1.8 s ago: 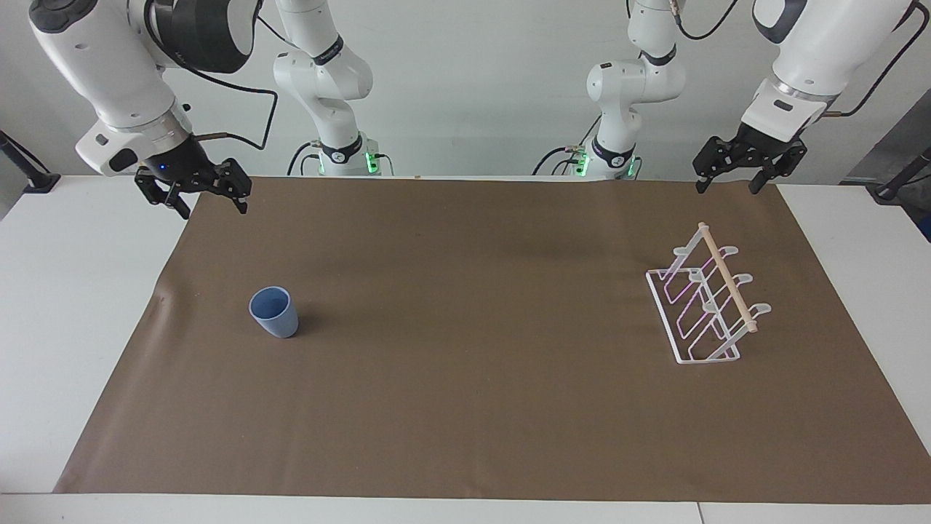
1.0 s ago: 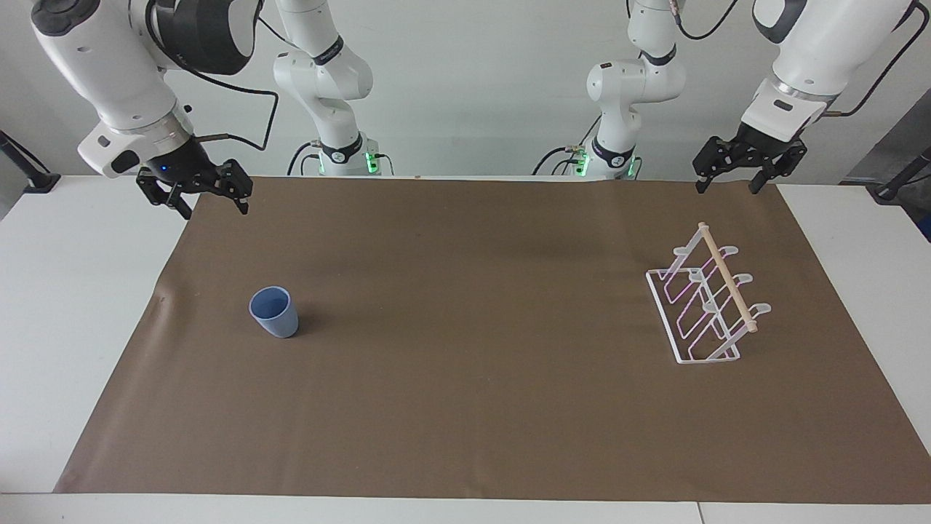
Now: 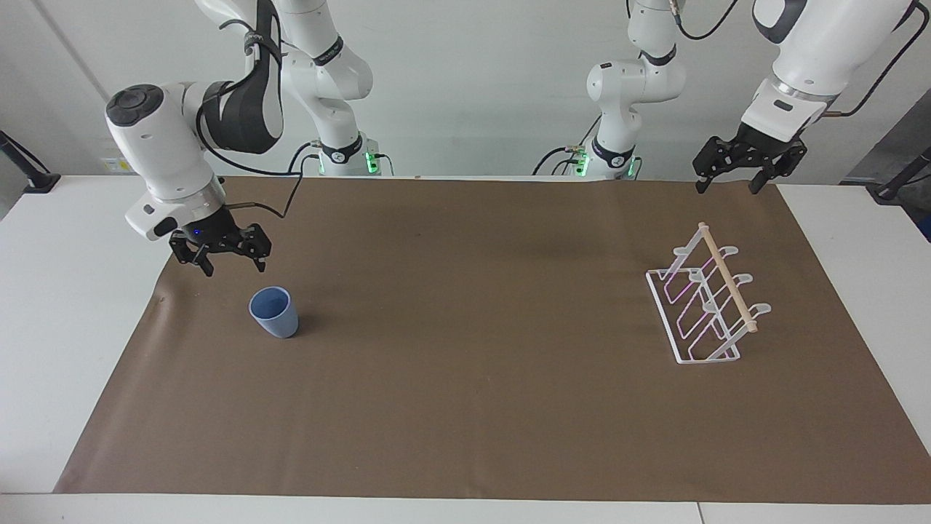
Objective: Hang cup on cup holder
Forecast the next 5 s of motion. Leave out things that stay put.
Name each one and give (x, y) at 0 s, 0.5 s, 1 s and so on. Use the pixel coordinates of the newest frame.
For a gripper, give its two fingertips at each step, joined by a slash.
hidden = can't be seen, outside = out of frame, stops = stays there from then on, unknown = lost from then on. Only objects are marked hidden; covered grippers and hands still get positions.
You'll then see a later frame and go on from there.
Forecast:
blue plastic cup: (275, 311) (275, 311) (275, 311) (275, 311) (275, 311) (276, 308) (278, 302) (322, 283) (370, 262) (476, 208) (531, 183)
robot's left gripper: (703, 189)/(753, 189) (703, 189)/(753, 189) (703, 189)/(753, 189) (703, 189)/(753, 189) (703, 189)/(753, 189) (703, 189)/(753, 189) (704, 190)/(753, 188) (704, 190)/(752, 188) (697, 190)/(744, 189) (672, 181)/(701, 180) (667, 189)/(658, 170)
robot's right gripper: (214, 275)/(262, 271) (223, 296)/(268, 293) (226, 301)/(271, 298) (228, 303)/(272, 301) (229, 305)/(270, 303) (253, 305)/(264, 305) (259, 303)/(262, 303) (283, 293)/(286, 292) (354, 267)/(357, 266) (455, 221)/(457, 218) (514, 197)/(516, 194)

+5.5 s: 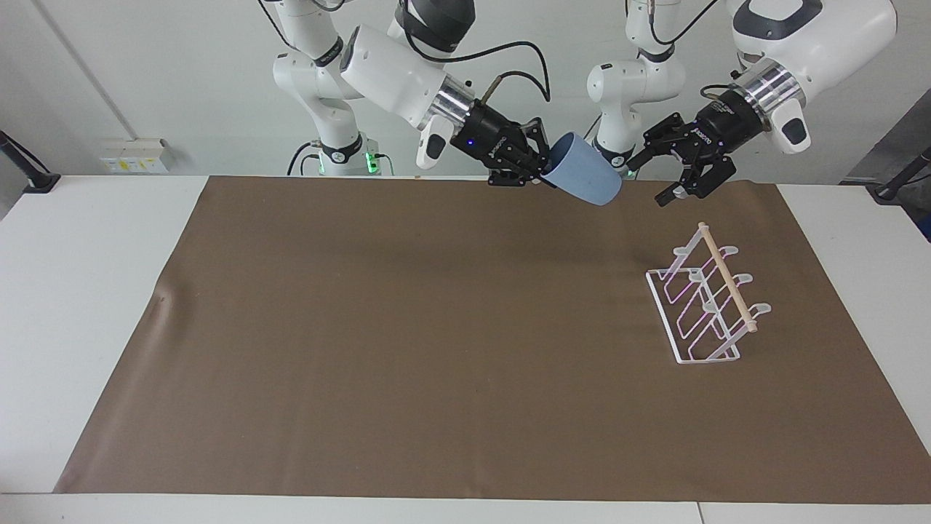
blue plastic cup: (582, 169) (591, 166) (591, 167) (591, 167) (591, 167) (591, 167) (589, 168) (586, 170) (586, 172) (598, 182) (617, 198)
robot's left gripper: (660, 200)/(632, 169) (654, 200)/(625, 169) (637, 192)/(617, 160) (629, 189)/(612, 158) (619, 190)/(600, 160) (615, 195)/(598, 165) (615, 196)/(597, 168) (608, 199)/(596, 178) (609, 199)/(597, 179) (621, 208)/(611, 189) (639, 222)/(639, 204)
robot's right gripper: (559, 182)/(562, 180) (566, 180)/(569, 178) (568, 180)/(570, 178) (567, 180)/(570, 178) (567, 180)/(569, 178) (567, 181)/(569, 179) (567, 181)/(569, 179) (565, 183)/(567, 181) (561, 186)/(570, 178) (544, 193)/(578, 162) (521, 208)/(556, 176)

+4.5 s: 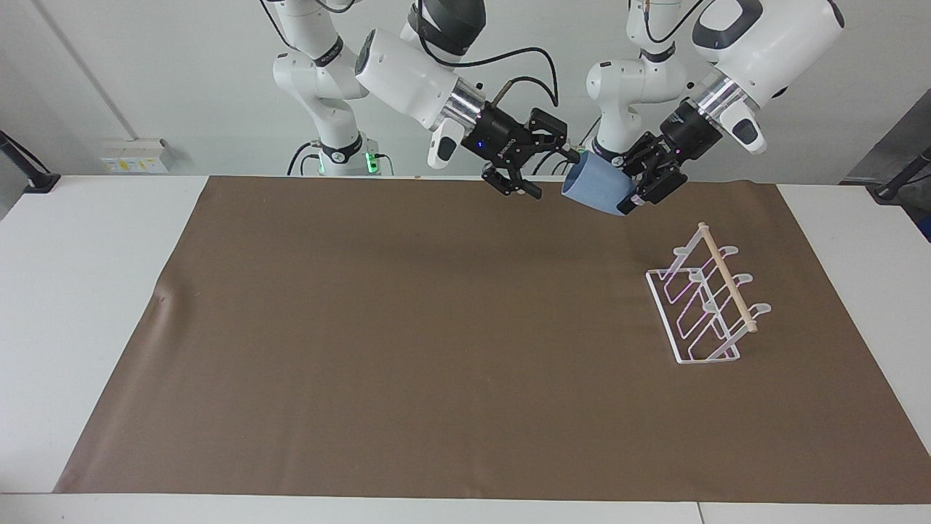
blue plastic cup: (599, 183) (619, 199) (655, 217) (697, 245) (718, 278) (733, 297) (736, 302) (729, 306) (723, 307) (714, 311) (699, 321)
robot's left gripper: (623, 209)/(613, 190) (640, 222)/(640, 205) (670, 231)/(676, 213) (715, 264)/(730, 244) (729, 296)/(750, 276) (745, 312)/(767, 291) (752, 319)/(774, 299) (743, 322)/(765, 302) (735, 324)/(757, 305) (733, 324)/(754, 304) (730, 323)/(757, 297)
robot's right gripper: (543, 194)/(578, 161) (517, 210)/(552, 179) (416, 234)/(459, 207) (306, 228)/(356, 211) (193, 240)/(248, 235) (180, 242)/(234, 240) stops

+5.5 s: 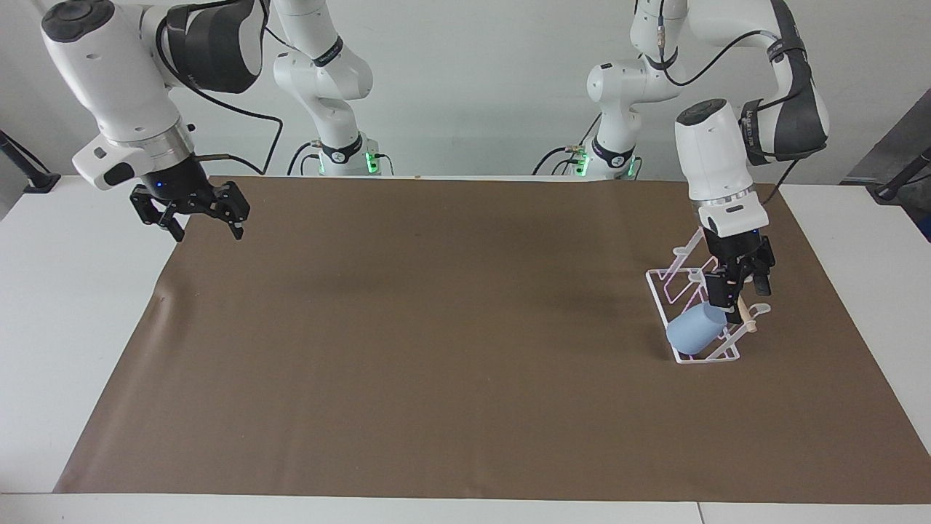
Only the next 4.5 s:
robot's left gripper: (740, 321)/(766, 296) (740, 319)/(766, 295) (733, 299)/(769, 278) (722, 259)/(765, 243) (721, 222)/(770, 214) (716, 195)/(766, 191) (706, 189)/(757, 187) (711, 184)/(762, 182) (712, 183)/(763, 183) (719, 181)/(770, 181)

